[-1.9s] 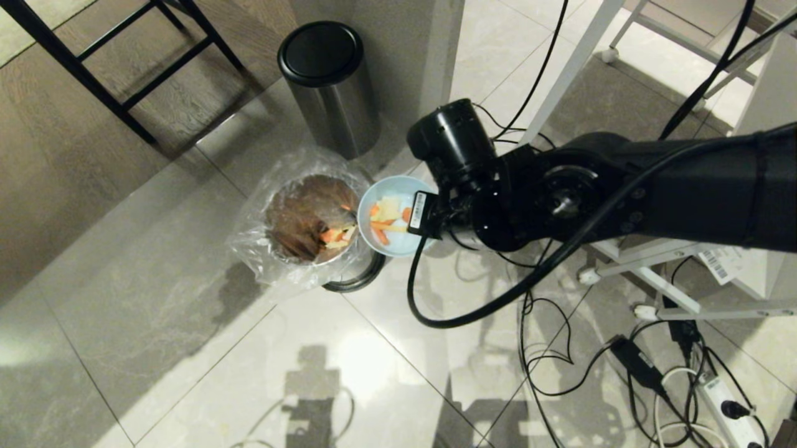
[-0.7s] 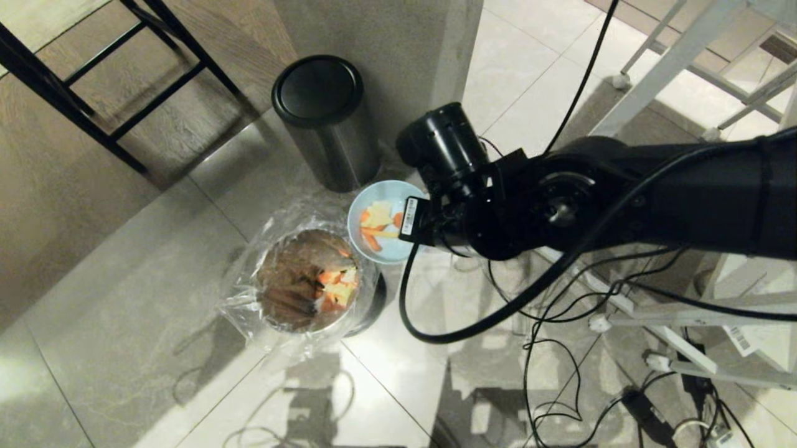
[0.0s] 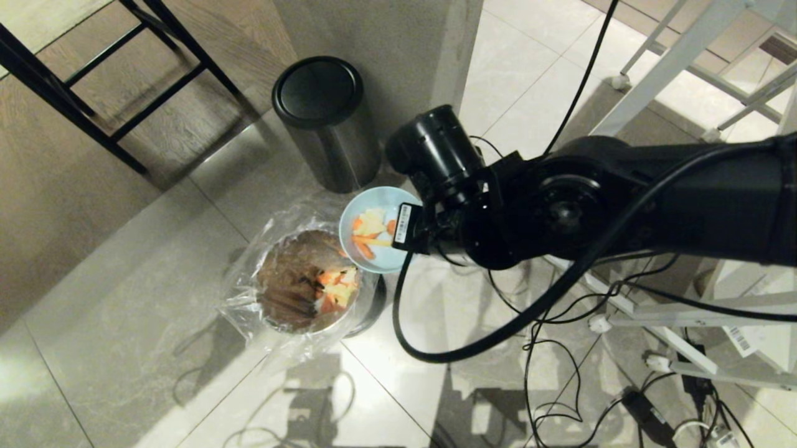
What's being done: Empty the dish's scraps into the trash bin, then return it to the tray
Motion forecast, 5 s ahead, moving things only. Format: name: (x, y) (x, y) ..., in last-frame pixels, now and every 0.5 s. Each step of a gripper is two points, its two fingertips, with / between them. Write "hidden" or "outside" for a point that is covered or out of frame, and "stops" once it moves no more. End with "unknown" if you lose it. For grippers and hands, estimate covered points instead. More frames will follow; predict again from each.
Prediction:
light blue bowl: (381, 230) (376, 240) (373, 247) (372, 250) (370, 253) (368, 259) (366, 269) (388, 297) (449, 325) (512, 315) (533, 284)
orange and yellow food scraps: (372, 231) (368, 244) (365, 250) (363, 253) (361, 255) (359, 261) (358, 270) (379, 298) (440, 326) (504, 319) (525, 289)
robot's right gripper: (419, 235)/(422, 235) (416, 248)/(418, 248) (411, 251)/(414, 252) (410, 255)/(412, 255) (409, 256)/(411, 256) (408, 259)/(410, 260) (404, 273)/(406, 273) (422, 296)/(425, 296) (487, 335)/(490, 335) (563, 319)/(566, 319) (579, 284)/(582, 284)

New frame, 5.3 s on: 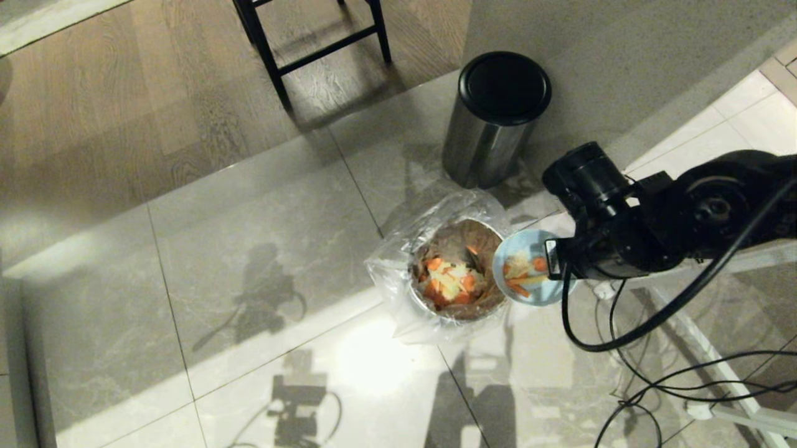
light blue bowl: (532, 268) (518, 250) (503, 228) (484, 202) (461, 199) (450, 202) (449, 210) (457, 222) (468, 234) (473, 239) (485, 224)
orange and yellow food scraps: (524, 273) (511, 256) (496, 232) (477, 206) (454, 201) (443, 202) (444, 209) (453, 221) (465, 232) (473, 238) (486, 225)
robot's right gripper: (573, 264)/(575, 264) (555, 240)/(557, 239) (534, 210)/(536, 209) (513, 179)/(515, 178) (488, 176)/(489, 175) (477, 177)/(479, 176) (473, 176)/(475, 174) (485, 194)/(487, 192) (490, 212)/(491, 210) (494, 216)/(495, 214) (502, 199)/(503, 197)

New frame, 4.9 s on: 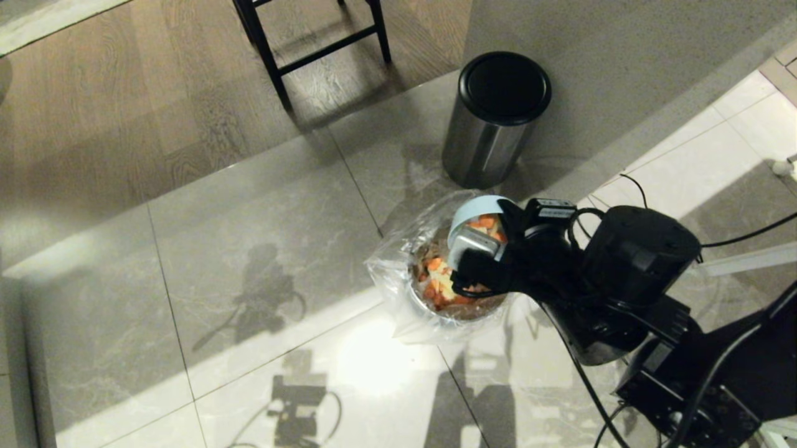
light blue bowl: (483, 229) (490, 210) (474, 192) (450, 209) (432, 227) (444, 238) (460, 228) (455, 220) (451, 212) (447, 206) (458, 209)
orange and yellow food scraps: (484, 229) (489, 215) (473, 199) (451, 216) (435, 233) (446, 243) (463, 237) (459, 246) (456, 256) (452, 268) (450, 279)
robot's right gripper: (500, 204)/(501, 202) (502, 185)/(502, 183) (474, 166)/(474, 164) (450, 185)/(450, 183) (424, 215)/(424, 214) (443, 231)/(443, 230) (456, 222)/(456, 221) (461, 207)/(461, 206) (458, 197)/(458, 196) (448, 198)/(449, 197) (466, 197)/(466, 195)

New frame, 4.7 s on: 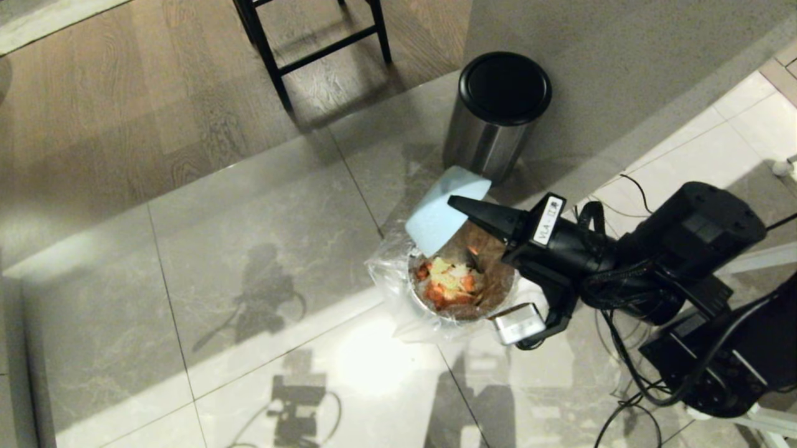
light blue bowl: (446, 209) (469, 207) (489, 197) (506, 206) (522, 216) (545, 245) (581, 313) (617, 381) (671, 419) (712, 442) (743, 445)
robot's right gripper: (452, 200)/(453, 199) (472, 198)/(472, 197) (501, 175)/(502, 173) (553, 166)/(554, 164) (585, 164)/(587, 163) (573, 237)/(575, 236) (600, 300)/(602, 299) (649, 367)/(652, 366) (716, 415)/(719, 415) outside outside

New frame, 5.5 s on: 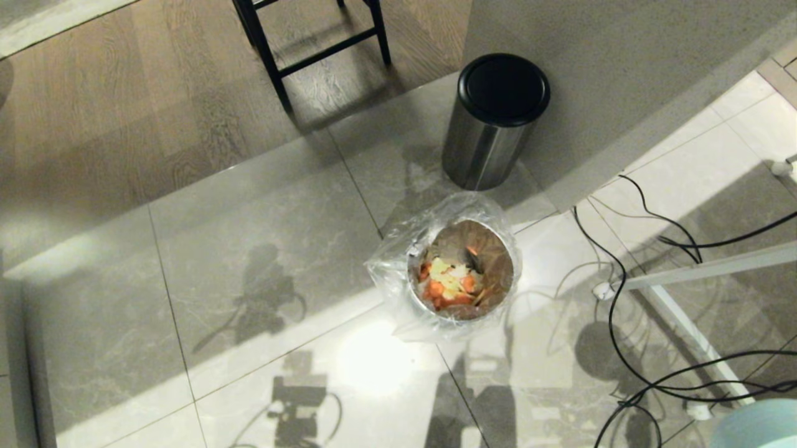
orange and yellow food scraps: (450, 280) (450, 280) (450, 280) (449, 281) (449, 289) (448, 296) (447, 310) (445, 324) (445, 340) (444, 353) (443, 364)

